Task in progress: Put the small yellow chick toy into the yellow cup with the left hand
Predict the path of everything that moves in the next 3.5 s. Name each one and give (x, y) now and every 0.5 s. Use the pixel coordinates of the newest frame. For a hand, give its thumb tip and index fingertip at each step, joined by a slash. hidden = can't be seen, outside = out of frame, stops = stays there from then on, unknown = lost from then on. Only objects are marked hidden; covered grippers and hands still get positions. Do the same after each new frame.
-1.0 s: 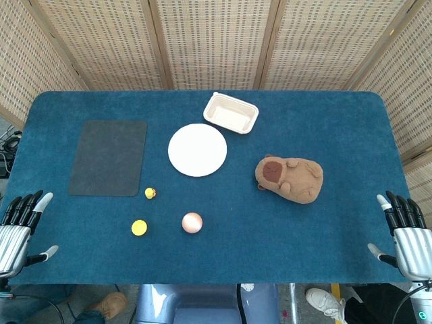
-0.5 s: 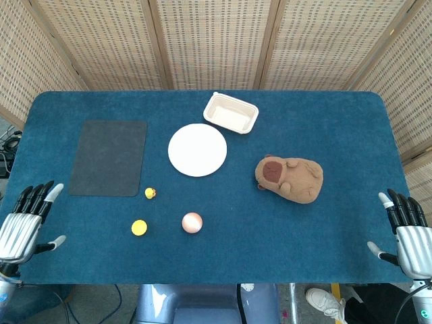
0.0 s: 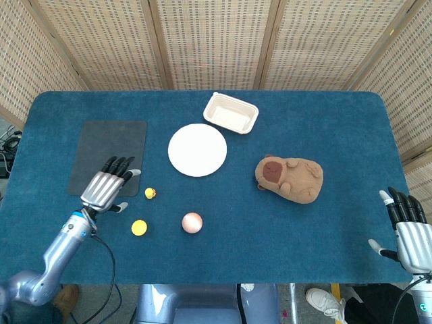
small yellow chick toy: (150, 193) (150, 193) (150, 193) (144, 192) (136, 199) (130, 223) (136, 226) (138, 227)
left hand: (127, 204)/(140, 171) (138, 199)/(148, 179) (146, 201)/(153, 186) (143, 199)/(148, 187) (135, 206)/(140, 194) (128, 231)/(135, 218) (133, 234)/(140, 221) (126, 231)/(140, 188)

